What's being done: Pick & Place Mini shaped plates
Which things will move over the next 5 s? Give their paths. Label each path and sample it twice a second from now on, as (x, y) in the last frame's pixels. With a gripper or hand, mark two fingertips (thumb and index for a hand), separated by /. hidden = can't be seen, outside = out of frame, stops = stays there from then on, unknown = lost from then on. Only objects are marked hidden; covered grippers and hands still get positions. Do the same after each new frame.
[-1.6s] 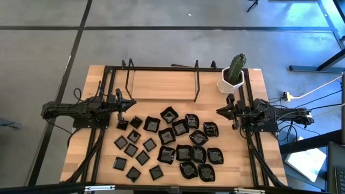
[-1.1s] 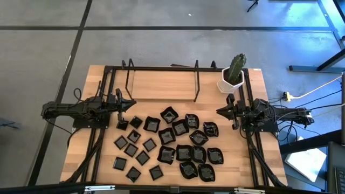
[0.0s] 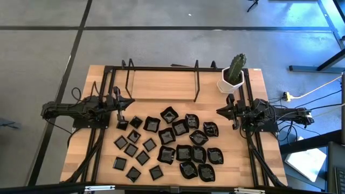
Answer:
robot's left gripper: (135, 100)/(135, 100) (136, 102)/(136, 102) (136, 102)/(136, 102) (136, 102)/(136, 102) (136, 102)/(136, 102) (136, 102)/(136, 102) (136, 102)/(136, 102) (136, 102)/(136, 102) (136, 102)/(136, 102) (136, 101)/(136, 102) (137, 102)/(137, 109)
robot's right gripper: (216, 113)/(216, 111) (217, 114)/(216, 113) (219, 109)/(219, 108) (214, 97)/(215, 94) (211, 104)/(211, 101) (207, 106)/(208, 103) (210, 115)/(210, 112) (209, 122)/(210, 115) (209, 122)/(210, 113) (210, 117)/(210, 116) (210, 118)/(210, 116)

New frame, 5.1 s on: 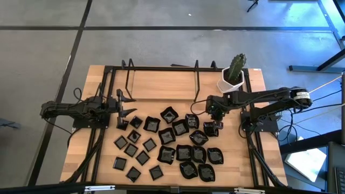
robot's right gripper: (210, 118)/(210, 116) (210, 121)/(210, 116) (212, 122)/(213, 117) (212, 126)/(212, 115) (212, 126)/(212, 115) (212, 126)/(212, 116) (212, 125)/(212, 118) (212, 122)/(212, 121) (212, 122)/(212, 121) (207, 123)/(206, 119) (207, 124)/(207, 118)

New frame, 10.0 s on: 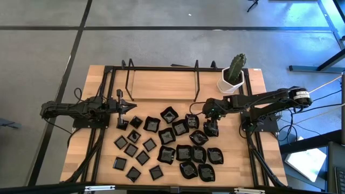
black leaf-shaped mini plate: (211, 129) (211, 129) (211, 129) (211, 129) (211, 129) (211, 127) (211, 125) (208, 126) (203, 122) (187, 98) (179, 84)
robot's right gripper: (203, 123)/(204, 117) (202, 122)/(203, 116) (203, 122)/(204, 116) (208, 122)/(208, 119) (210, 125)/(209, 117) (210, 126)/(210, 120) (210, 122)/(210, 121) (207, 119)/(207, 119) (203, 114)/(203, 114) (186, 89)/(186, 89) (176, 73)/(176, 73)

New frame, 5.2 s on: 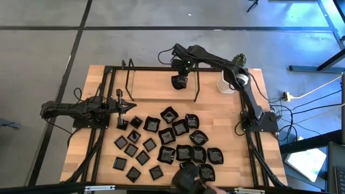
hand on the right: (199, 191)/(205, 184) (202, 183)/(210, 175) (202, 183)/(209, 175) (201, 181)/(208, 172) (199, 181)/(206, 171) (198, 186)/(207, 176) outside outside outside outside outside
robot's right gripper: (180, 74)/(180, 74) (185, 71)/(185, 71) (184, 71)/(184, 71) (186, 71)/(186, 71) (186, 71)/(187, 68) (185, 71)/(187, 66) (191, 86)/(191, 82) (197, 126)/(197, 125) (215, 150)/(214, 147) (219, 148)/(218, 143) (215, 152)/(215, 144)

